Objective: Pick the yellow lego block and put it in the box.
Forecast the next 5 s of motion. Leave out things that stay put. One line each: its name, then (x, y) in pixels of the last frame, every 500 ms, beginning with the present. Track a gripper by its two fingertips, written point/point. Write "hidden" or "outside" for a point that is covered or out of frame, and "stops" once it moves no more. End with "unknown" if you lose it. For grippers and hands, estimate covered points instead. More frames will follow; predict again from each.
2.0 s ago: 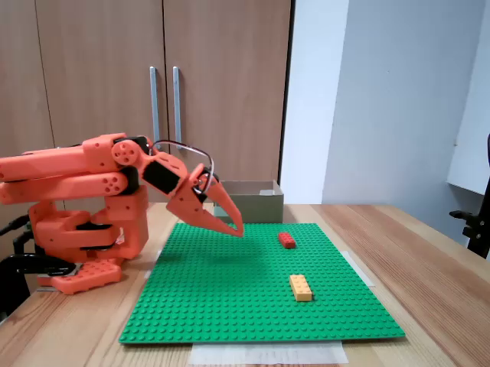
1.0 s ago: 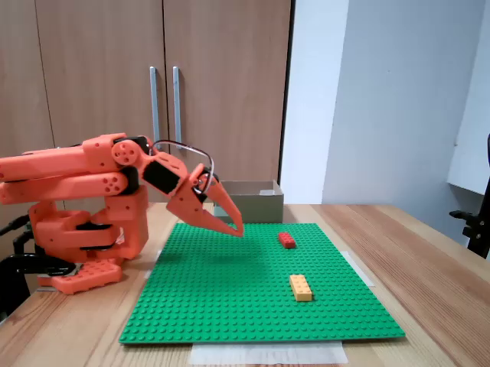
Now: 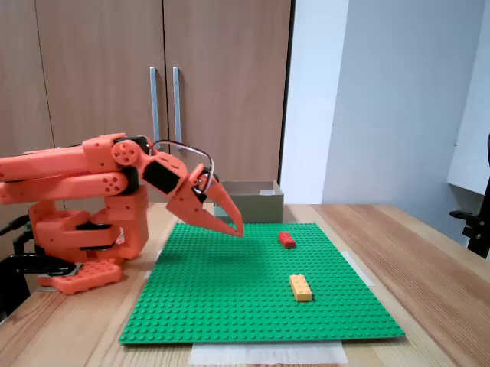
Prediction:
gripper: (237, 250)/(237, 250) (237, 250)/(237, 250) (237, 250)/(237, 250) (237, 250)/(237, 250) (237, 250)/(237, 250) (237, 250)/(237, 250) (231, 246)/(231, 246) (246, 218)/(246, 218) (271, 222)/(276, 221) (275, 234)/(304, 229) (287, 253)/(316, 251)

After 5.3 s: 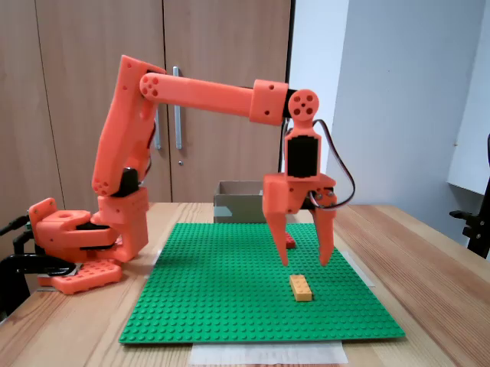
yellow lego block: (300, 287) (300, 287) (298, 287) (296, 287) (294, 287) (292, 286) (290, 278) (276, 255) (259, 221) (237, 172) (233, 139)
gripper: (288, 267)/(318, 268) (284, 282)/(315, 283) (287, 287)/(317, 288) (286, 290)/(307, 290) (289, 288)/(301, 288) (285, 288)/(296, 288) (284, 279)/(294, 279) (270, 257)/(280, 256) (251, 227)/(260, 225) (228, 171)/(235, 167) (230, 142)/(235, 137)

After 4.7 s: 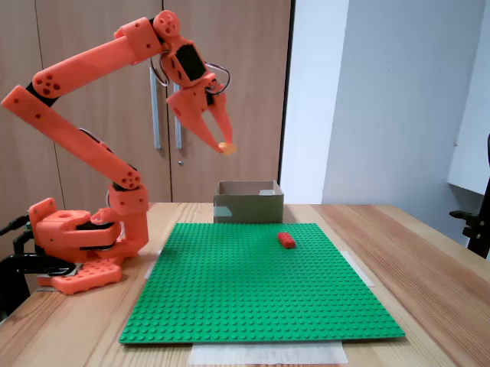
yellow lego block: (227, 148) (237, 132) (242, 141) (244, 152) (242, 178) hidden hidden hidden hidden hidden hidden
gripper: (222, 154)/(228, 149) (234, 138)/(238, 132) (240, 144)/(244, 139) (242, 149)/(246, 146) (237, 179)/(242, 176) (240, 206)/(244, 204) (246, 205)/(249, 202) (245, 196)/(253, 191) (245, 160)/(249, 154) (282, 137)/(282, 136) (306, 126)/(306, 126)

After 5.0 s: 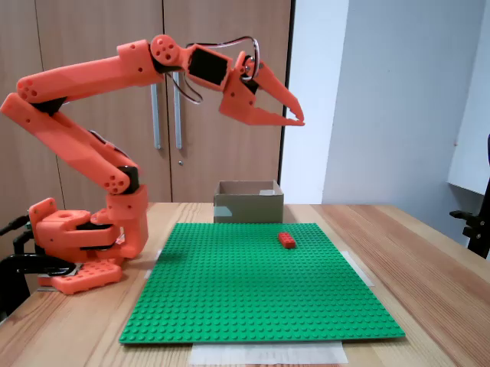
gripper: (306, 126)/(306, 126) (288, 132)/(288, 132) (268, 176)/(268, 176) (258, 212)/(258, 212) (250, 233)/(250, 232) (238, 245)/(238, 245) (232, 252)/(232, 252) stops

